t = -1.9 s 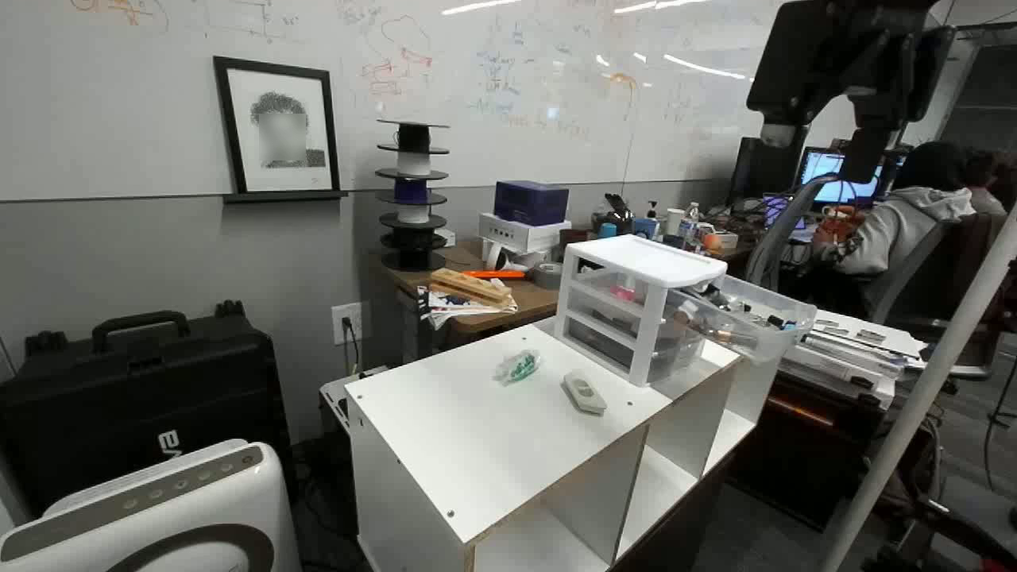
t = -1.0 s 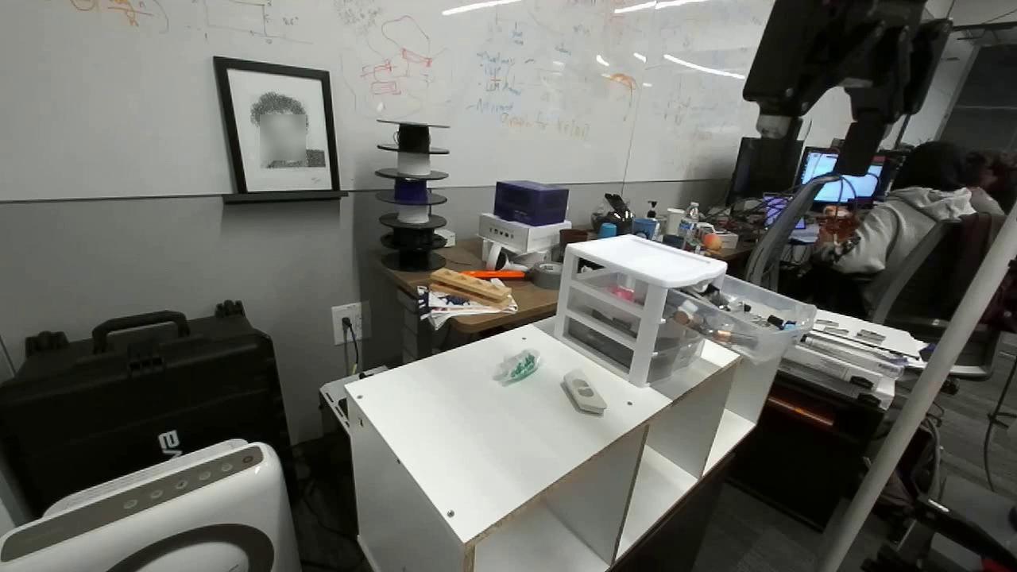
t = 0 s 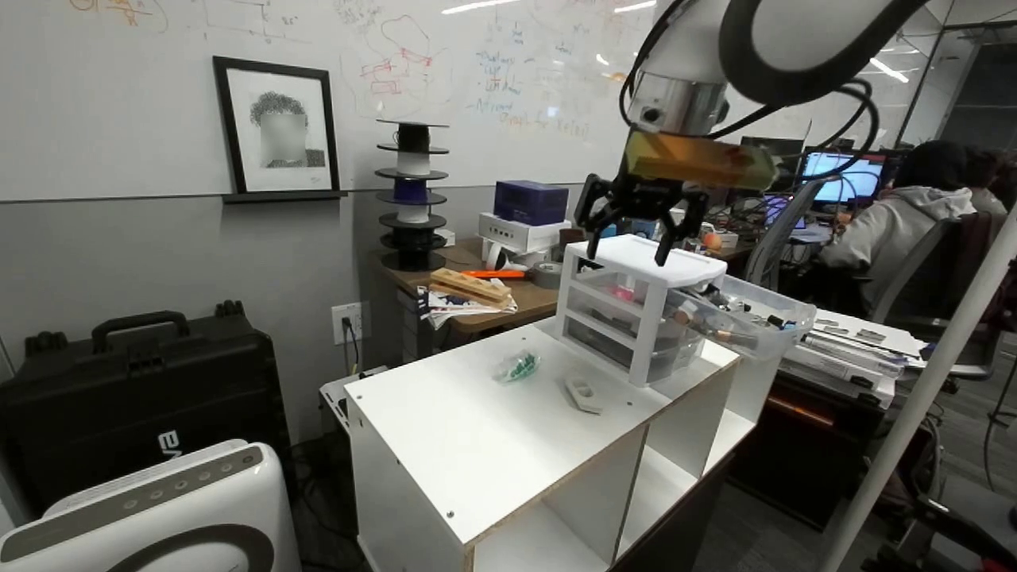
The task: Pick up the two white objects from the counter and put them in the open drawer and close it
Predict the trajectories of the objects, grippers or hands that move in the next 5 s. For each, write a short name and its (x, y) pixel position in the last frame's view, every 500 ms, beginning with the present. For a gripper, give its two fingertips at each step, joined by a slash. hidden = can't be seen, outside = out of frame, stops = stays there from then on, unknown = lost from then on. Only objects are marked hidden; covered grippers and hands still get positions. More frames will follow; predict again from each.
small plastic bag with green parts: (516, 367) (516, 367) (516, 367) (516, 367) (516, 367) (533, 354) (555, 337) (602, 299) (710, 234) (766, 233) (744, 261)
gripper: (656, 263)/(593, 257) (586, 300)/(526, 292) (574, 338)/(518, 330) (547, 360)/(491, 348) (534, 381)/(492, 371) (521, 378)/(509, 376) (549, 367)/(543, 367) (596, 303)/(589, 303) (714, 226)/(706, 226) (780, 239)/(772, 239) (779, 282)/(772, 282)

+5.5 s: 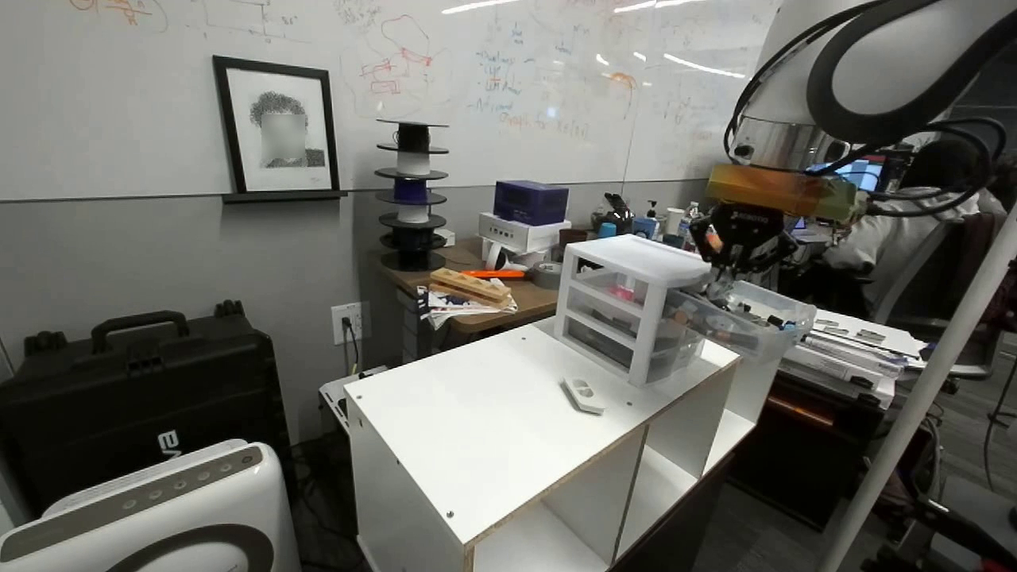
small plastic bag with green parts: (720, 291) (715, 286) (735, 281) (754, 278) (747, 298) (744, 308) stops
gripper: (724, 293)/(718, 291) (697, 299)/(690, 297) (727, 296)/(720, 295) (755, 286)/(748, 286) (786, 283)/(743, 280) (785, 243)/(710, 244) (679, 257)/(609, 257) (634, 307)/(566, 304) (647, 338)/(580, 336) (649, 355)/(585, 349) (620, 361)/(559, 355)

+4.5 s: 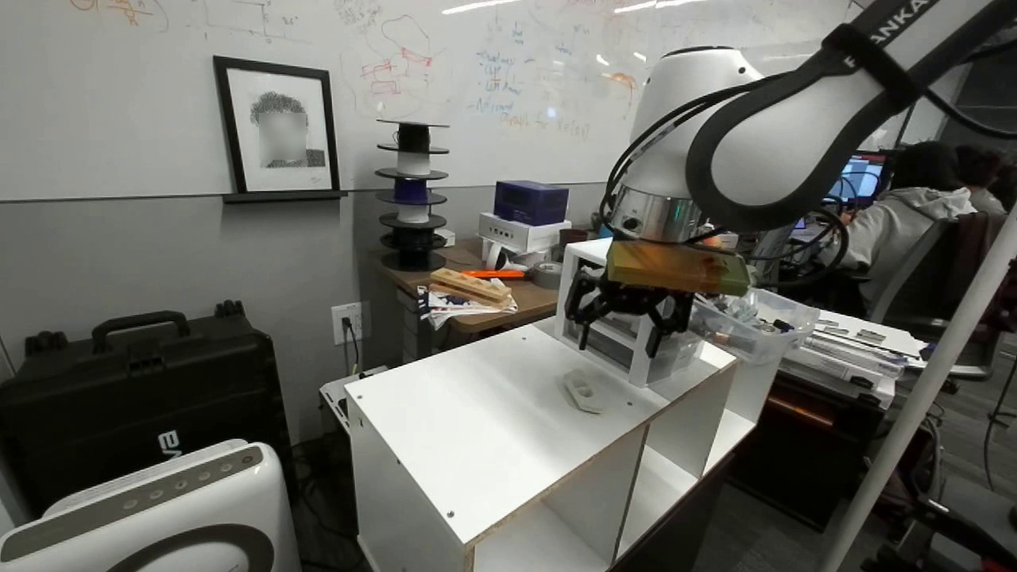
off-white plastic remote: (583, 392) (583, 392) (583, 392) (579, 391) (576, 387) (586, 373) (584, 312) (608, 228) (692, 207) (760, 229) (798, 267)
gripper: (647, 355)/(583, 349) (619, 363)/(558, 356) (605, 378)/(546, 374) (589, 394)/(534, 390) (577, 397)/(557, 396) (587, 391)/(575, 390) (584, 330)/(571, 330) (605, 243)/(590, 243) (690, 221)/(673, 221) (761, 240)/(744, 239) (803, 277)/(786, 275)

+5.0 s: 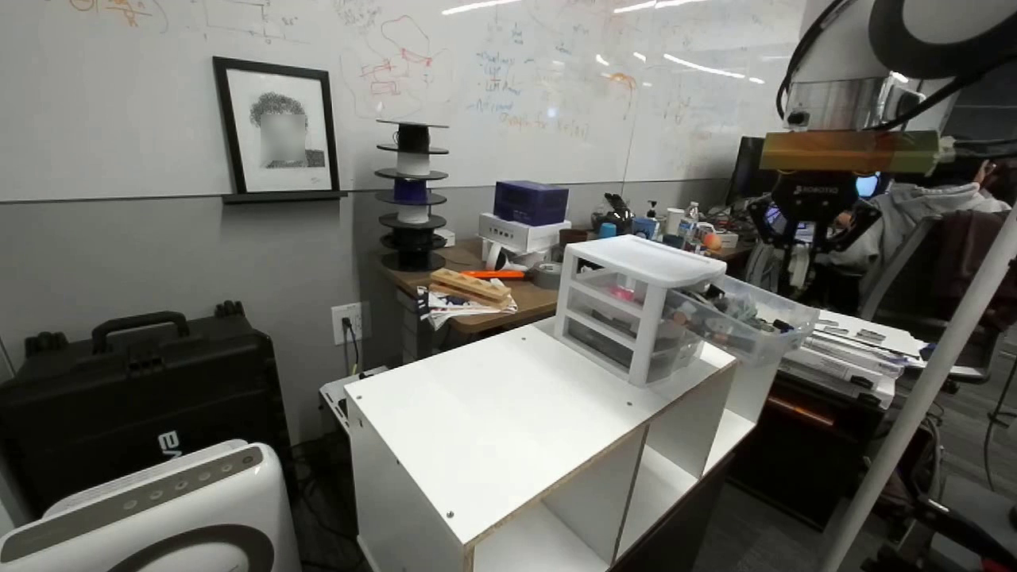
off-white plastic remote: (798, 267) (798, 283) (764, 296) (738, 305) (729, 314) stops
gripper: (803, 277)/(786, 275) (803, 295)/(786, 292) (768, 308)/(752, 305) (737, 318)/(722, 315) (746, 310)/(700, 301) (766, 305)/(696, 292) (770, 268)/(700, 255) (819, 225)/(730, 222) (864, 244)/(780, 250) (969, 269)/(921, 289) (983, 291)/(945, 331)

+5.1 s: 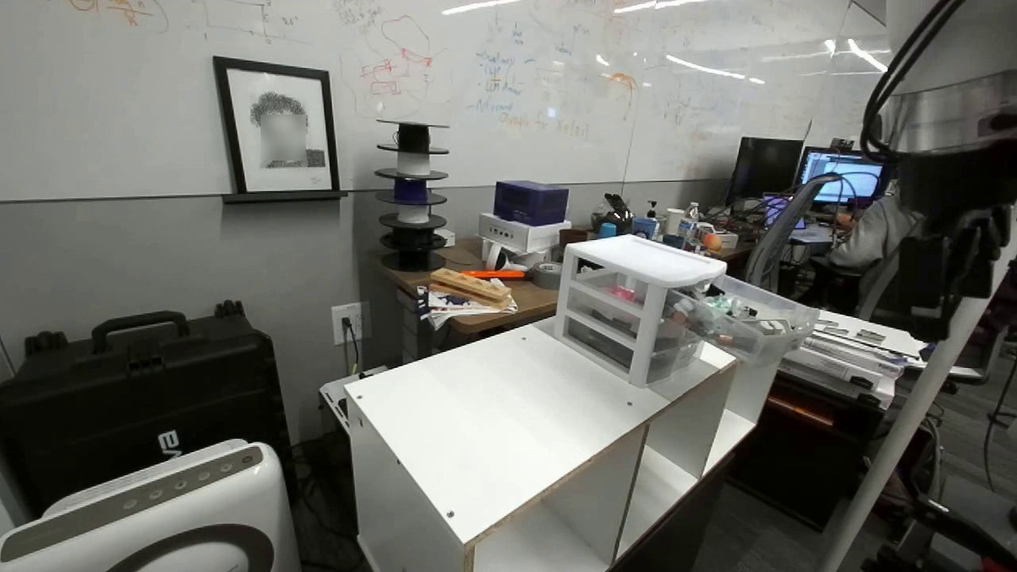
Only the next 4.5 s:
small plastic bag with green parts: (744, 310) (738, 309) (722, 303) (702, 296) hidden hidden hidden hidden hidden hidden
off-white plastic remote: (729, 318) (725, 317) (710, 311) (691, 304) hidden hidden hidden hidden hidden hidden
clear plastic drawer: (739, 319) (732, 317) (714, 310) (692, 300) (673, 292) (660, 286) (644, 280) stops
gripper: (971, 295)/(932, 334) (878, 322)/(841, 357) (836, 346)/(812, 367) (776, 339)/(773, 341) (752, 313)/(750, 314) (741, 303)/(740, 303) (722, 296)/(722, 297) (729, 304)/(717, 305) (751, 305)/(704, 309) (863, 246)/(803, 259)

